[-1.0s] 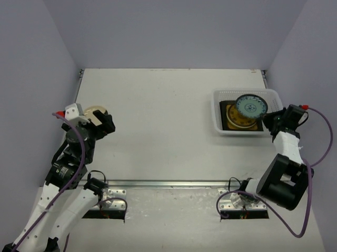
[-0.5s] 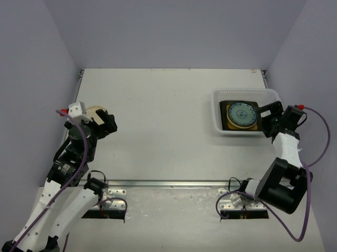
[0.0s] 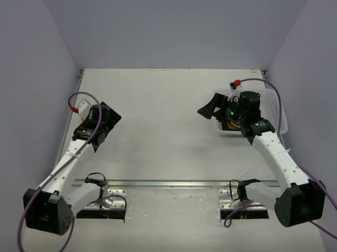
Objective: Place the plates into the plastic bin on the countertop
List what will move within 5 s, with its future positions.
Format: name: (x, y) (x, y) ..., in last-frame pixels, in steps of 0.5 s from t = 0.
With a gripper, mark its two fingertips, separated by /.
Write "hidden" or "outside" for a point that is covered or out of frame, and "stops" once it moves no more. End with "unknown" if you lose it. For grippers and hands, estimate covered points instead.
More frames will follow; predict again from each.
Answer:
cream plate with dark patch: (95, 118) (95, 118) (95, 118) (105, 117) (135, 115) (163, 117) (190, 124) (209, 116) (232, 109) (241, 110) (242, 112)
robot's left gripper: (101, 130)/(114, 116) (82, 140)/(88, 123) (85, 135)/(90, 122) (88, 132)/(91, 126) (97, 127)/(97, 127) (153, 119)/(153, 119) (172, 126)/(172, 126) (137, 110)/(155, 110) (127, 123)/(145, 126) (118, 124)/(137, 125) (91, 117)/(112, 111)
robot's right gripper: (201, 110)/(214, 113) (199, 127)/(211, 128) (201, 125)/(214, 126) (205, 123)/(219, 124) (207, 122)/(220, 124) (194, 127)/(203, 130) (196, 130)/(196, 130) (246, 118)/(246, 118) (249, 109)/(254, 122) (244, 112)/(255, 124) (229, 118)/(248, 120)

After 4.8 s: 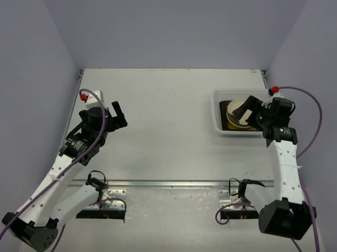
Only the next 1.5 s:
robot's left gripper: (101, 119)/(122, 115) (89, 124)/(109, 118) (88, 126)/(109, 120) (89, 126)/(109, 121)
robot's right gripper: (234, 112)/(250, 120) (233, 121)/(254, 121) (229, 128)/(248, 126) (227, 128)/(246, 125)

